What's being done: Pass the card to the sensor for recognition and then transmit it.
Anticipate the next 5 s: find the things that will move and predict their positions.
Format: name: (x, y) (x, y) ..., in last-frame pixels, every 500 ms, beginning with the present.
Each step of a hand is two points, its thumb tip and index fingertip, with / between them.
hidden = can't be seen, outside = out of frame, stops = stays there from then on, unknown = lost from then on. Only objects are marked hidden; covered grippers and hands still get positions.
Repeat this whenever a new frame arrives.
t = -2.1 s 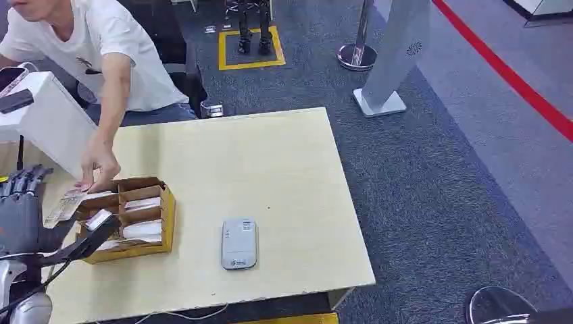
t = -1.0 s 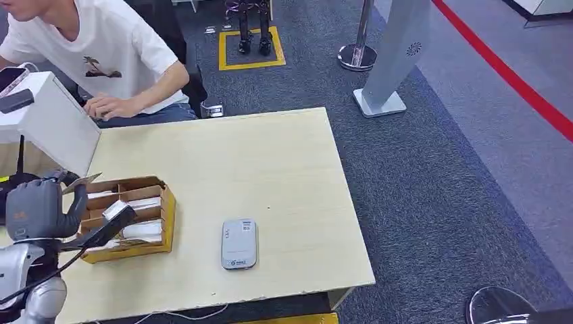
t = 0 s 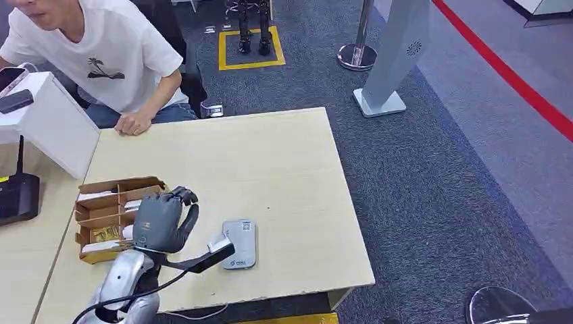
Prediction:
pale printed card: hidden (206, 217) (211, 206) (226, 207) (241, 215) (247, 221) (250, 224) (228, 212) (189, 190) (122, 179) (97, 174)
left robot hand: (194, 205)/(193, 198) (204, 219)/(202, 212) (209, 207)/(207, 200) (225, 209)/(223, 201) (239, 217)/(237, 209) (246, 224)/(243, 215) (250, 228)/(247, 219) (228, 215)/(224, 207) (189, 193)/(184, 185) (122, 183)/(117, 175) (97, 178)/(91, 171)
human hand on the right: (116, 125)/(118, 132) (117, 125)/(119, 132) (117, 125)/(119, 132) (117, 125)/(119, 132) (117, 125)/(119, 132) (117, 125)/(119, 132) (117, 125)/(119, 132) (117, 125)/(119, 133) (117, 125)/(119, 133) (106, 144)/(125, 154) (104, 164)/(115, 170)

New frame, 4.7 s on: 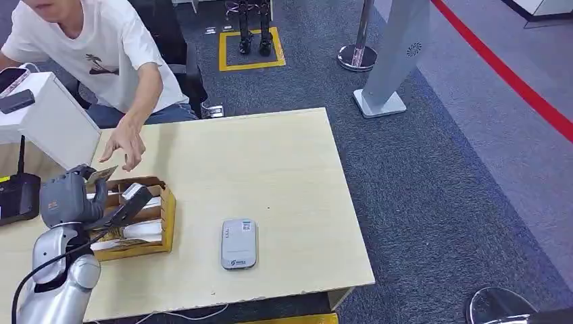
pale printed card: (100, 175) (94, 173) (113, 158) (123, 147) (101, 151) stops
left robot hand: (101, 180)/(95, 172) (94, 177)/(88, 170) (107, 176)/(76, 152) (116, 180)/(69, 139) (106, 204)/(77, 150) (95, 238)/(76, 177) (94, 272)/(82, 209) (92, 261)/(80, 200) (94, 249)/(83, 188) (96, 246)/(88, 186) (100, 258)/(92, 198)
human hand on the right: (100, 161)/(124, 168) (106, 166)/(108, 171) (110, 149)/(114, 157) (110, 135)/(114, 146) (100, 136)/(97, 150) (102, 142)/(102, 154) stops

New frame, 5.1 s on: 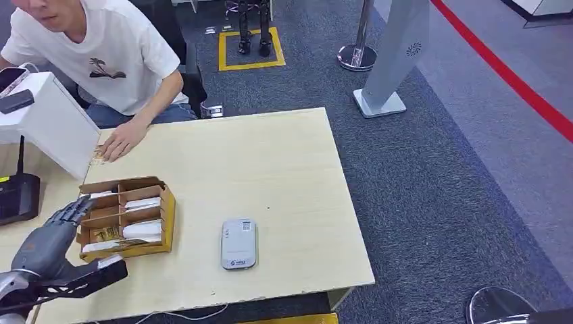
yellow-green printed card: (133, 243) (133, 243) (133, 240) (136, 234) (138, 228) (140, 227) (143, 229) (143, 231) (138, 233) (135, 237) (134, 240)
left robot hand: (100, 261)/(93, 201) (100, 269)/(97, 208) (104, 275)/(103, 214) (115, 281)/(112, 221) (125, 287)/(122, 227) (130, 294)/(119, 235) (133, 303)/(110, 242) (137, 308)/(103, 247) (139, 305)/(100, 246) stops
human hand on the right: (103, 146)/(103, 158) (103, 146)/(103, 158) (102, 145)/(102, 158) (101, 144)/(100, 156) (100, 142)/(98, 155) (108, 164)/(108, 176) (122, 203)/(127, 214) (131, 226)/(137, 237) (134, 230)/(127, 242) (106, 228)/(101, 242) (92, 201)/(98, 211)

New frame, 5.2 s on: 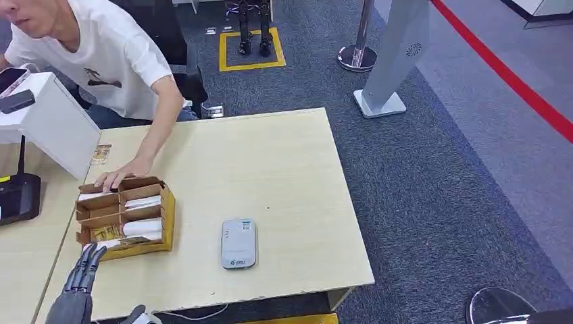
left robot hand: (142, 307)/(106, 248) (138, 292)/(113, 236) (136, 273)/(120, 228) (132, 259)/(124, 231) (128, 244)/(127, 234) (129, 244)/(127, 231) (132, 248)/(127, 227) (135, 251)/(123, 214) (139, 253)/(119, 200) (141, 255)/(123, 203) (138, 250)/(129, 217)
human hand on the right: (96, 185)/(105, 191) (106, 165)/(110, 176) (111, 147)/(113, 162) stops

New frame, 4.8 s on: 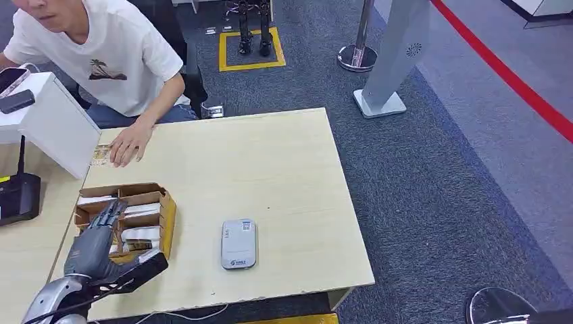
left robot hand: (142, 255)/(126, 205) (132, 242)/(133, 235) (131, 238)/(133, 231) (129, 236)/(133, 228) (136, 240)/(131, 213) (137, 252)/(121, 194) (133, 253)/(116, 193) (112, 241)/(93, 180) (91, 229)/(71, 166) (81, 225)/(63, 161) (82, 227)/(67, 163)
human hand on the right: (109, 146)/(112, 162) (109, 146)/(112, 162) (109, 146)/(112, 162) (112, 150)/(114, 167) (123, 178)/(124, 195) (132, 223)/(135, 237) (136, 235)/(137, 248) (134, 236)/(133, 248) (132, 237)/(128, 247) (132, 243)/(134, 259) (127, 244)/(131, 258)

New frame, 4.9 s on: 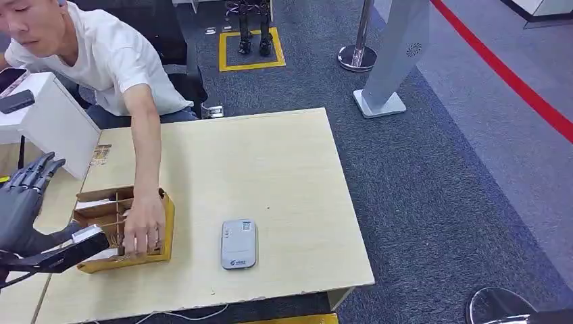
left robot hand: (81, 225)/(64, 161) (90, 235)/(79, 172) (97, 241)/(89, 179) (104, 248)/(98, 186) (115, 268)/(104, 207) (121, 283)/(109, 223) (124, 282)/(110, 223) (127, 280)/(111, 224) (129, 279)/(114, 224) (128, 277)/(112, 222) (125, 272)/(107, 218)
human hand on the right: (126, 243)/(130, 257) (128, 247)/(133, 263) (117, 192)/(121, 205) (106, 136)/(108, 146) (97, 143)/(94, 156) stops

